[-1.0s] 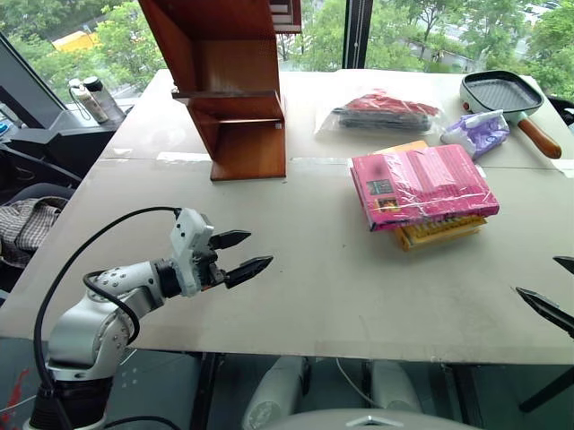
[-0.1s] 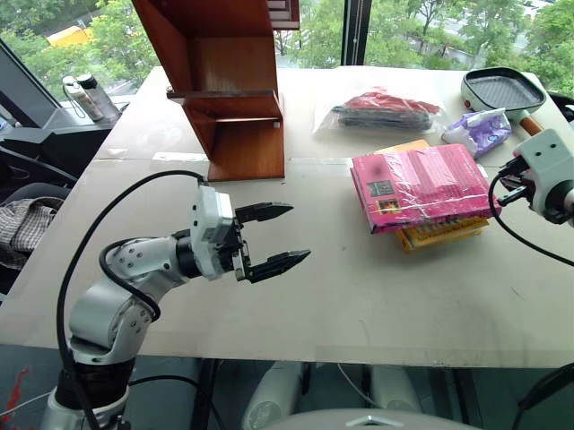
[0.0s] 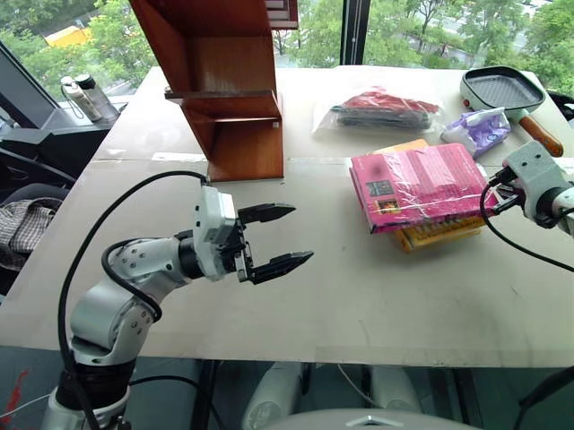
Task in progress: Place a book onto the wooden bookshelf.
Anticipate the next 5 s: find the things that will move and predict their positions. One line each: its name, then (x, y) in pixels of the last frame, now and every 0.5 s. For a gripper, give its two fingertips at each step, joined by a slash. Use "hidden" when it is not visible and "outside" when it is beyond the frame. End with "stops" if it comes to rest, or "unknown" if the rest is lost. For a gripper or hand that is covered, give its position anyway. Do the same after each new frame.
pink book: (422, 186) (401, 188) (399, 192) (399, 192) (407, 194) (405, 176) (398, 145) (374, 102) (355, 60) (335, 35) (241, 28)
left gripper: (314, 253)/(297, 209) (317, 255)/(298, 212) (327, 261)/(303, 237) (363, 213)/(351, 230) (372, 197)/(365, 220) (370, 178)/(367, 199) (364, 151)/(365, 168) (336, 116)/(329, 119) (310, 81)/(296, 65) (293, 46)/(276, 12) (236, 26)/(201, 9)
right gripper: (470, 215)/(465, 196) (453, 220)/(448, 205) (478, 209)/(487, 202) (474, 264)/(508, 220) (472, 274)/(507, 227) (458, 268)/(492, 223) (440, 253)/(474, 209) (434, 234)/(468, 190) (425, 218)/(460, 174) (427, 192)/(465, 147) (452, 163)/(494, 114)

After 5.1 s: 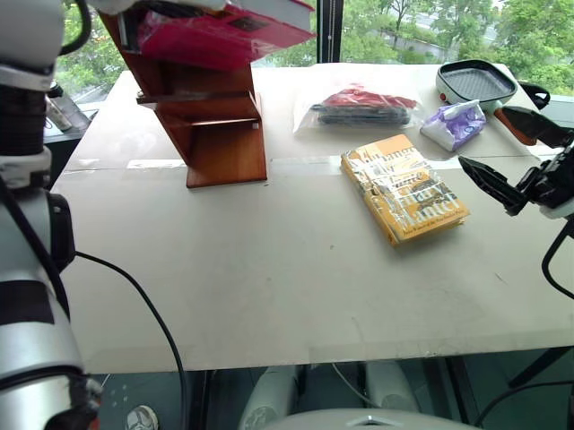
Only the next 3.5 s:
pink book: (222, 27) (227, 36) (224, 41) (205, 47) (208, 79) (218, 78) (228, 78) (233, 79)
left gripper: (224, 21)/(186, 9) (231, 31)/(195, 19) (230, 44)/(203, 27) (215, 59)/(205, 32) (207, 93)/(205, 63) (230, 135)/(217, 100) (255, 186)/(233, 159) (252, 238)/(225, 219)
right gripper: (457, 157)/(500, 107) (465, 160)/(508, 109) (468, 162)/(510, 112) (462, 160)/(503, 112) (474, 159)/(517, 108) (484, 167)/(527, 119) (499, 176)/(541, 132) (520, 219)/(556, 183)

